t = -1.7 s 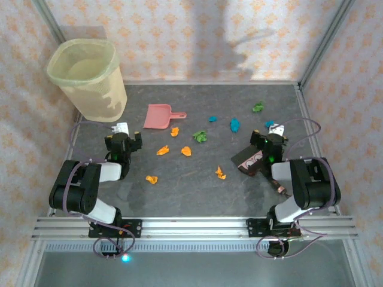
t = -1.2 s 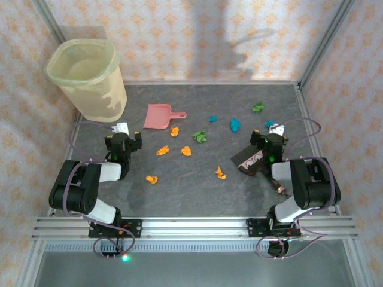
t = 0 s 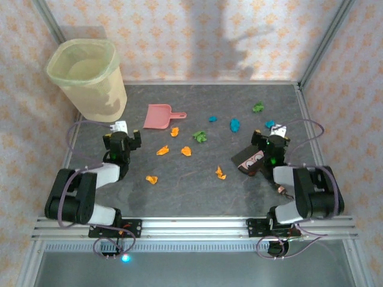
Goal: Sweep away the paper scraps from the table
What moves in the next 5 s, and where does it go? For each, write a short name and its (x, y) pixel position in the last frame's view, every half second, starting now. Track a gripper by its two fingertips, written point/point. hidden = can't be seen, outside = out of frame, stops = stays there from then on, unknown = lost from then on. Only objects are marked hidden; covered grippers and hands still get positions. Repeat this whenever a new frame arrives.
brown hand brush: (256, 166) (256, 166) (256, 166) (256, 166) (256, 166) (256, 166) (254, 165) (247, 160) (244, 160) (244, 159) (244, 156)
robot's left gripper: (112, 134)/(134, 131) (94, 127)/(112, 113) (117, 141)/(132, 126) (130, 154)/(149, 145) (133, 159)/(152, 149) (136, 160)/(155, 151) (136, 160)/(155, 151) (138, 160)/(157, 151) (139, 160)/(158, 152) stops
robot's right gripper: (260, 131)/(280, 136) (277, 124)/(290, 139) (249, 140)/(263, 153) (214, 146)/(232, 151) (251, 153)/(267, 163) (261, 166)/(275, 176) (259, 169)/(272, 179) (251, 164)/(262, 174) (252, 160)/(261, 168) (248, 169)/(258, 173) (243, 170)/(247, 172)

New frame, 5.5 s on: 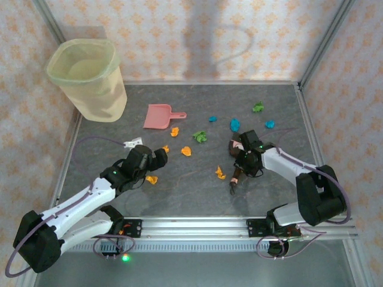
brown hand brush: (244, 154) (244, 154) (244, 154) (244, 154) (244, 154) (243, 154) (235, 150) (216, 141) (197, 133) (183, 125) (177, 121)
robot's left gripper: (143, 160)/(162, 153) (153, 159)/(174, 157) (210, 154)/(229, 163) (229, 162)/(243, 172) (232, 163)/(242, 169) (234, 163)/(239, 166) (236, 163)/(239, 164) (237, 149)/(240, 149) (207, 132)/(210, 130) (187, 136)/(189, 133) (182, 135)/(182, 133)
robot's right gripper: (238, 166)/(241, 169) (237, 158)/(244, 163) (269, 155)/(276, 163) (273, 156)/(279, 164) (272, 157)/(278, 164) (272, 157)/(277, 164) (271, 155)/(276, 163) (262, 151)/(268, 158) (236, 146)/(242, 149) (208, 145)/(214, 148) (199, 141)/(203, 150)

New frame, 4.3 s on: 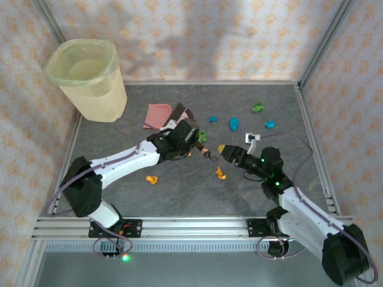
brown hand brush: (186, 127) (180, 123) (174, 118) (172, 115) (173, 115) (178, 115) (202, 118) (226, 120) (237, 120) stops
robot's left gripper: (192, 140)/(194, 137) (182, 137)/(183, 134) (182, 129)/(182, 127) (184, 126)/(184, 123) (184, 124)/(185, 122) (185, 125)/(186, 121) (181, 127)/(187, 111) (156, 125)/(172, 109) (172, 123)/(189, 111) (175, 123)/(188, 110) (176, 125)/(186, 111)
robot's right gripper: (220, 147)/(226, 149) (200, 142)/(205, 148) (197, 137)/(198, 149) (195, 131)/(194, 139) (196, 129)/(195, 135) (197, 130)/(196, 135) (216, 132)/(218, 135) (242, 140)/(247, 141) (245, 144)/(251, 145) stops

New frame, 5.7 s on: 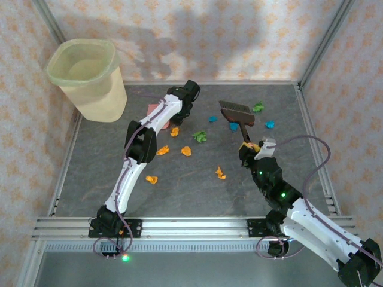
brown hand brush: (239, 119) (239, 119) (239, 120) (239, 120) (239, 120) (238, 120) (237, 120) (237, 120) (231, 121) (202, 128) (182, 145)
pink dustpan: (160, 116) (160, 113) (156, 119) (148, 130) (140, 141) (138, 147) (137, 150) (138, 149) (135, 146) (122, 126) (118, 121)
robot's left gripper: (176, 121)/(182, 110) (178, 119)/(182, 112) (180, 116)/(182, 113) (167, 117)/(171, 115) (140, 159)/(144, 158) (139, 173)/(145, 171) (134, 176)/(147, 171) (136, 173)/(145, 170) (139, 170)/(143, 169) (128, 147)/(132, 145) (122, 153)/(127, 152)
robot's right gripper: (245, 143)/(250, 144) (245, 143)/(250, 144) (245, 144)/(250, 144) (245, 144)/(250, 144) (245, 144)/(250, 145) (244, 144)/(250, 145) (243, 144)/(249, 145) (243, 144)/(249, 145) (243, 145)/(249, 145) (230, 146)/(235, 146) (196, 164)/(201, 159)

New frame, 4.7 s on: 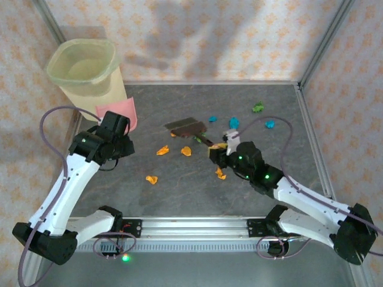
brown hand brush: (191, 130) (176, 155) (160, 181) (193, 165) (214, 148) (232, 131) (231, 144) (231, 146) (230, 145) (227, 145) (225, 145)
pink dustpan: (117, 118) (119, 123) (122, 127) (132, 129) (144, 132) (173, 157) (184, 176) (189, 173) stops
orange paper scrap: (151, 179) hidden hidden hidden (205, 154) stops
orange paper scrap: (186, 151) (186, 151) (186, 151) (195, 146) stops
robot's left gripper: (122, 148)/(126, 147) (122, 154)/(127, 154) (122, 155)/(127, 154) (130, 157)/(135, 156) (141, 158)/(145, 158) (158, 180)/(162, 181) (166, 197)/(170, 199) (172, 192)/(177, 195) (164, 184)/(178, 191) (163, 186)/(178, 194) (168, 188)/(181, 195)
robot's right gripper: (210, 148)/(215, 146) (193, 177)/(197, 171) (182, 184)/(184, 177) (210, 173)/(214, 167) (227, 159)/(233, 157) (240, 141)/(246, 142) (240, 151)/(246, 153) (241, 152)/(247, 154) (240, 153)/(247, 154) (237, 153)/(243, 154) (235, 152)/(241, 154)

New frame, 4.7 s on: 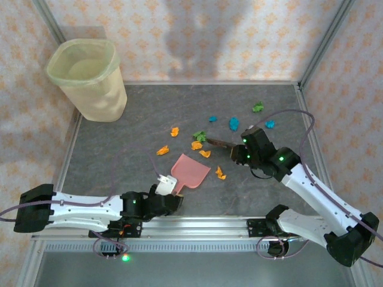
brown hand brush: (225, 145) (224, 145) (224, 145) (225, 148) (226, 152) (227, 155) (227, 156) (227, 155) (226, 154) (216, 160) (213, 154)
pink dustpan: (189, 172) (189, 172) (188, 171) (189, 175) (191, 181) (193, 186) (195, 185) (197, 183) (199, 180) (199, 179) (197, 176)
orange paper scrap: (220, 173) (220, 173) (220, 173) (220, 173) (220, 173) (220, 173) (219, 174) (218, 175) (217, 175) (214, 178) (211, 175)
robot's left gripper: (165, 188)/(180, 195) (169, 189)/(181, 195) (173, 191)/(177, 193) (171, 186)/(175, 187) (169, 180)/(173, 182) (173, 195)/(177, 198) (180, 198)/(183, 200) (183, 195)/(186, 198) (181, 193)/(185, 196) stops
robot's right gripper: (235, 153)/(242, 154) (235, 153)/(241, 154) (234, 153)/(240, 154) (235, 153)/(241, 155) (244, 151)/(251, 153) (241, 159)/(248, 162) (240, 162)/(245, 166) (233, 165)/(237, 170) (242, 161)/(246, 167) (235, 167)/(239, 172) (236, 164)/(239, 170)

